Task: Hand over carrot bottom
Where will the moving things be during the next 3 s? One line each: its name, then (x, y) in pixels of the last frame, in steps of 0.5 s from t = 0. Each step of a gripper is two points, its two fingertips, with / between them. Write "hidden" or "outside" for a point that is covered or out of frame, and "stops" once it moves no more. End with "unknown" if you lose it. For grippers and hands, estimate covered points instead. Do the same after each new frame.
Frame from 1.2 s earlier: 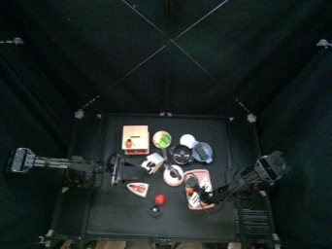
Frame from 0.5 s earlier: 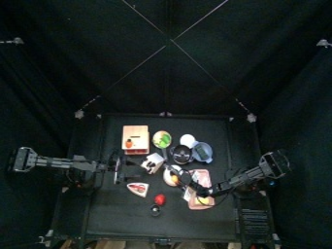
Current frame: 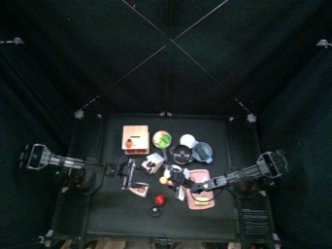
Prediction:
robot's left gripper: (149, 174)/(146, 187) (155, 175)/(151, 188) (160, 172)/(157, 185) stops

